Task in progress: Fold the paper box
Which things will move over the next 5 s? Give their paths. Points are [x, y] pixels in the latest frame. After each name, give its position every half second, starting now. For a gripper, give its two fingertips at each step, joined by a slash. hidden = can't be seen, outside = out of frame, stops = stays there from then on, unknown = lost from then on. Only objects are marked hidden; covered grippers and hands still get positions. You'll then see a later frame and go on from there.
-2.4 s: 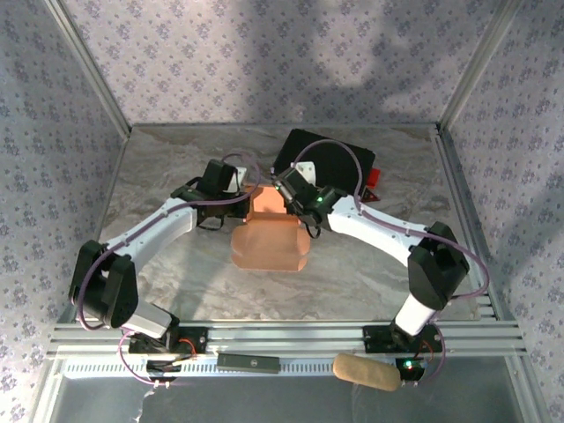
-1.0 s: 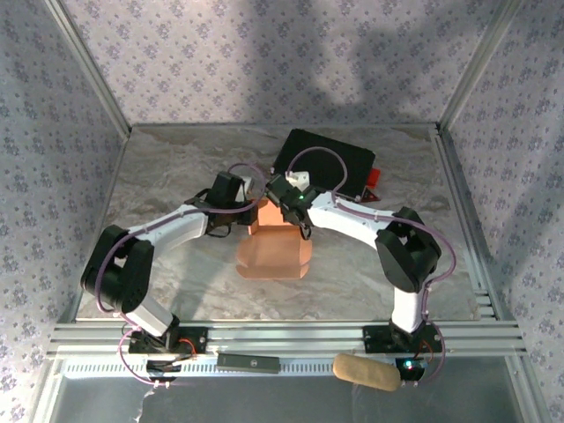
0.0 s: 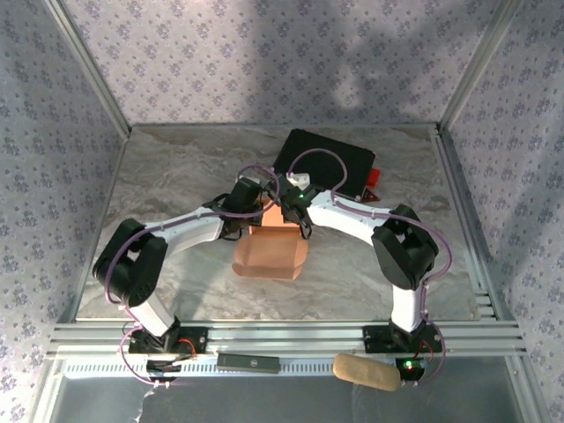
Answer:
robot's left gripper: [252, 209]/[253, 209] [241, 213]/[257, 215] [246, 228]/[257, 229] [253, 228]/[257, 229] [253, 226]/[257, 226] [246, 215]/[264, 215] [247, 226]/[254, 226] [252, 229]/[255, 229] [256, 229]/[256, 229] [251, 229]/[263, 230] [233, 218]/[248, 215]

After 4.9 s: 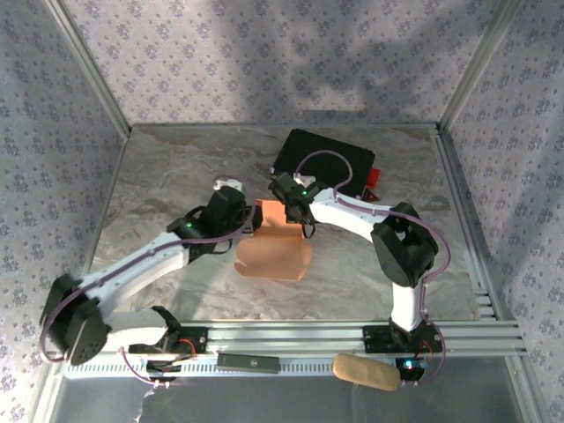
orange paper box: [275, 241] [278, 234] [276, 234] [273, 233] [262, 220] [258, 220] [267, 232] [276, 231] stops
robot's left gripper: [241, 213]/[257, 212] [224, 260]/[245, 247] [242, 260]/[255, 250] [248, 257]/[251, 254] [241, 234]/[241, 234] [230, 211]/[230, 211] [256, 203]/[256, 203] [281, 205]/[282, 212] [247, 166]/[270, 192] [215, 214]/[236, 222] [235, 217]/[248, 224]
robot's right gripper: [304, 213]/[306, 213] [312, 220]/[314, 221] [312, 224]/[314, 225] [311, 224]/[313, 225] [301, 216]/[319, 227] [310, 198]/[331, 208] [316, 207]/[333, 209] [330, 217]/[347, 220] [320, 221]/[338, 220] [303, 218]/[320, 212] [301, 217]/[316, 210]

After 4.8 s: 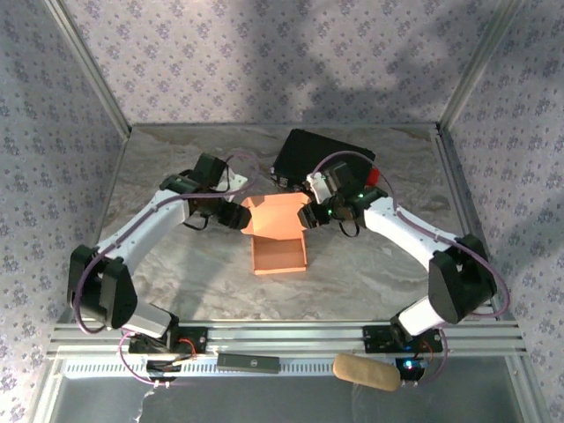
orange paper box: [277, 232] [277, 232] [277, 233] [276, 231] [276, 229] [274, 223] [272, 216] [271, 210] [266, 214] [262, 222] [262, 229]
robot's left gripper: [229, 213]/[246, 220] [240, 215]/[250, 220] [245, 215]/[252, 219] [236, 221]/[247, 225] [232, 217]/[243, 221] [243, 219]/[248, 220] [250, 218]/[250, 218] [247, 197]/[247, 197] [240, 204]/[240, 204] [237, 213]/[237, 213] [237, 222]/[237, 221]
robot's right gripper: [302, 217]/[318, 210] [304, 217]/[312, 213] [303, 217]/[308, 215] [305, 216]/[308, 214] [304, 217]/[307, 215] [304, 215]/[306, 215] [302, 215]/[303, 215] [295, 199]/[295, 199] [286, 204]/[287, 204] [283, 210]/[283, 210] [283, 214]/[284, 214]

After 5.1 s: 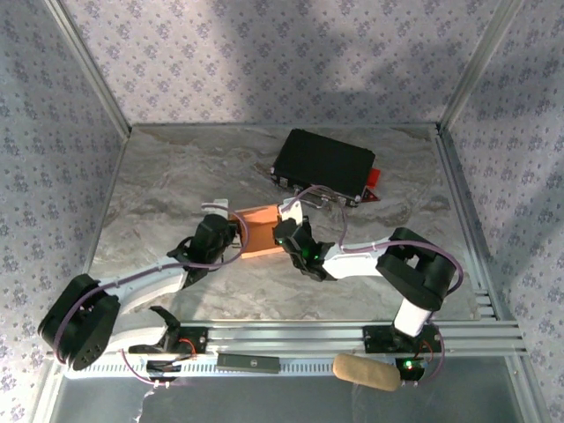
orange paper box: [262, 230] [263, 234] [265, 236] [267, 239] [268, 239] [269, 238] [270, 239] [270, 242] [268, 243] stops
robot's left gripper: [237, 222]/[237, 222] [239, 226]/[240, 226] [242, 230]/[243, 230] [241, 233]/[241, 233] [239, 233]/[239, 233] [240, 232]/[241, 232] [241, 232]/[241, 232] [244, 233]/[244, 232] [239, 244]/[244, 244] [235, 249]/[253, 246] [240, 256]/[259, 251]
robot's right gripper: [283, 214]/[284, 214] [282, 220]/[286, 219] [283, 231]/[294, 227] [282, 240]/[300, 235] [303, 227]/[317, 228] [298, 181]/[313, 193] [287, 204]/[299, 218] [286, 215]/[293, 224] [286, 226]/[293, 232] [288, 227]/[295, 233] [292, 227]/[302, 235]

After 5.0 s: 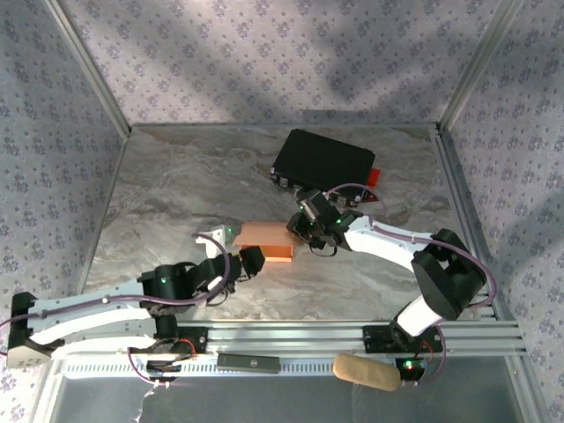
orange paper box: [265, 241] [267, 241] [267, 244] [267, 247] [267, 247] [267, 246] [266, 244] [264, 241] [266, 235] [285, 234] [294, 241]
robot's left gripper: [240, 256]/[259, 251] [223, 234]/[243, 227] [231, 258]/[250, 255] [235, 250]/[251, 247] [237, 247]/[243, 245] [240, 246]/[242, 246] [240, 245]/[240, 245] [238, 246]/[238, 246] [221, 242]/[237, 239] [250, 243]/[266, 266] [259, 243]/[271, 266]
robot's right gripper: [292, 227]/[303, 235] [297, 224]/[313, 233] [299, 236]/[316, 242] [306, 241]/[323, 247] [304, 240]/[320, 244] [297, 241]/[313, 246] [282, 241]/[297, 247] [271, 238]/[282, 244] [273, 232]/[280, 239] [291, 226]/[299, 237] [301, 231]/[308, 244]

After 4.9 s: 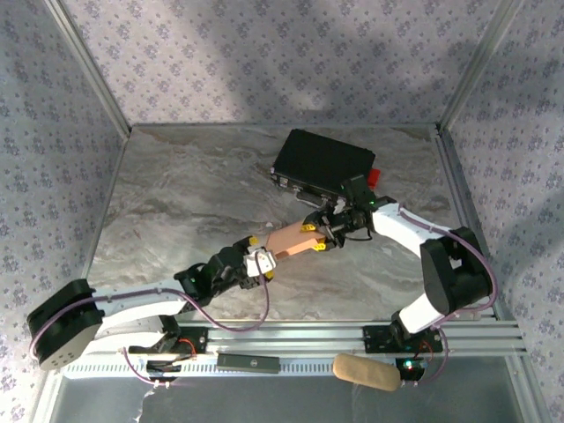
orange paper box: [294, 241] [294, 241] [291, 241] [290, 241] [291, 241] [285, 248] stops
robot's left gripper: [258, 243]/[270, 267] [270, 241]/[279, 261] [274, 244]/[280, 257] [272, 245]/[278, 257] [273, 246]/[278, 256] [265, 250]/[269, 259] [264, 251]/[268, 261] [263, 246]/[268, 259] [265, 244]/[270, 256] [270, 246]/[273, 252] [270, 246]/[273, 252]
robot's right gripper: [301, 231]/[308, 244] [301, 234]/[309, 247] [302, 229]/[311, 247] [328, 204]/[338, 223] [331, 220]/[347, 222] [314, 228]/[328, 224] [303, 233]/[317, 227] [302, 235]/[312, 229] [302, 235]/[311, 230] [306, 230]/[318, 224] [308, 227]/[317, 222]

